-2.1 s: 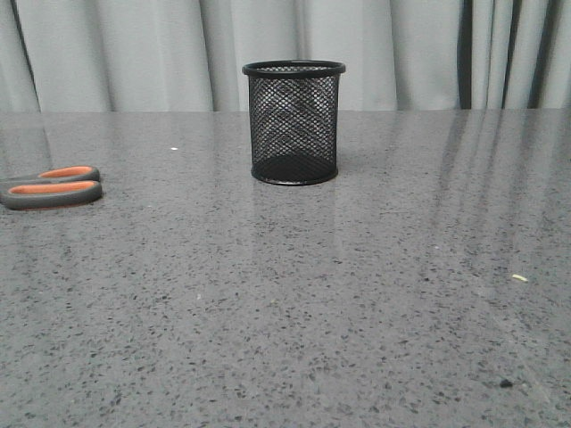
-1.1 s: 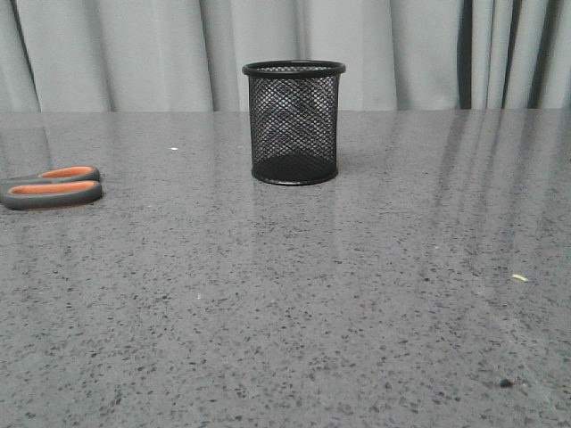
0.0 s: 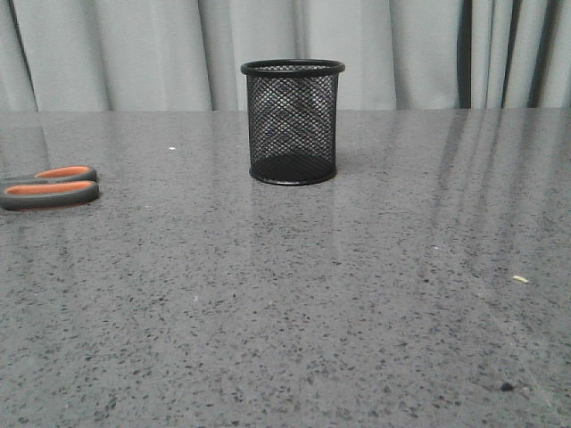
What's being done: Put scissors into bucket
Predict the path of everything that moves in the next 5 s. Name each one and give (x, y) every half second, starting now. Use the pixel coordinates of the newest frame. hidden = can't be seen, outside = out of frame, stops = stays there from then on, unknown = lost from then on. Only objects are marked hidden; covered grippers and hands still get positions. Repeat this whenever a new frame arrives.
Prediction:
grey and orange scissors: (43, 188) (43, 188) (43, 188) (43, 188) (43, 188) (43, 188) (43, 188) (43, 188) (43, 188) (49, 186) (56, 183)

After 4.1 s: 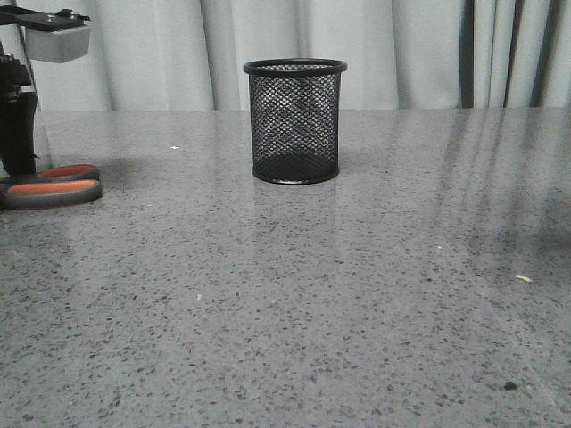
grey and orange scissors: (43, 188) (50, 185) (58, 182) (60, 83) hidden hidden hidden hidden hidden hidden hidden

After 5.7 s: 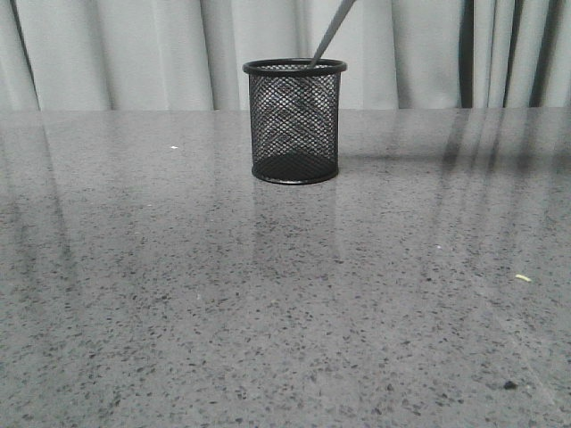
grey and orange scissors: (336, 24) (337, 32) (337, 40) (329, 59) stops

